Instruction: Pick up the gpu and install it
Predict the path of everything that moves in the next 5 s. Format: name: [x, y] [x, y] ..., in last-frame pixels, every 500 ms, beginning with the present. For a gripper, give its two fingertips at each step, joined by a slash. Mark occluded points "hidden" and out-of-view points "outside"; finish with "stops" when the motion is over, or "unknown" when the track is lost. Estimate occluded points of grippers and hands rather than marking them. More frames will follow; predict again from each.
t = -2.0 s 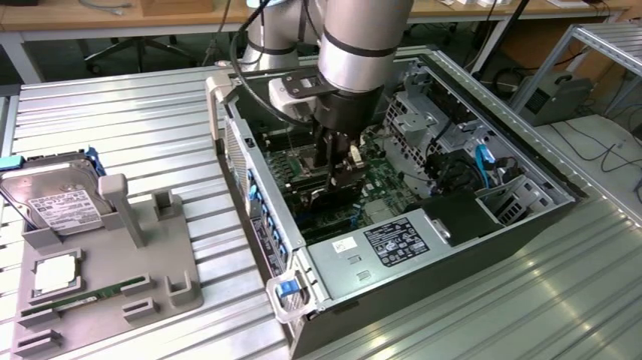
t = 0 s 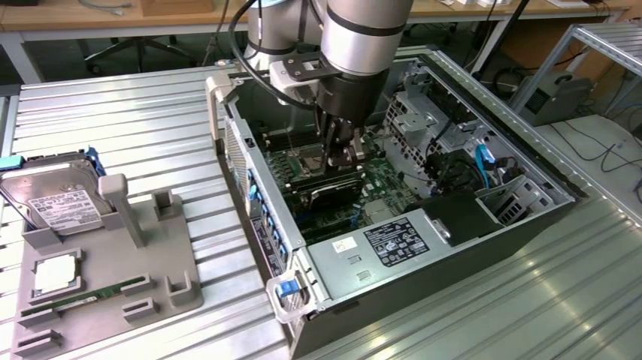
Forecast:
robot gripper: [329, 175]/[325, 165] [328, 176]/[325, 168] [328, 177]/[325, 171] [327, 178]/[325, 174] [327, 180]/[325, 177] [326, 183]/[324, 180] [325, 182]/[323, 179] [324, 183]/[322, 180] stops

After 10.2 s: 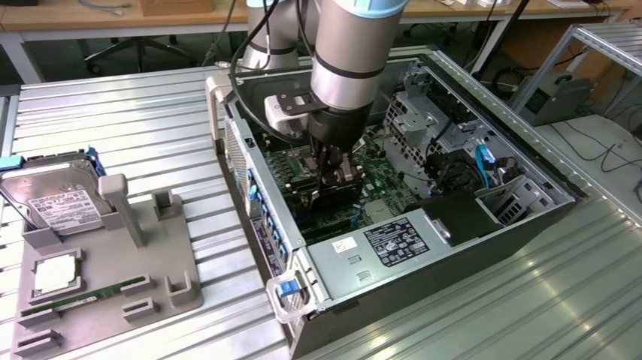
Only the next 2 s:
robot gripper: [320, 191]/[318, 188] [320, 186]/[318, 183] [322, 179]/[320, 176] [326, 168]/[324, 165] [328, 162]/[326, 159]

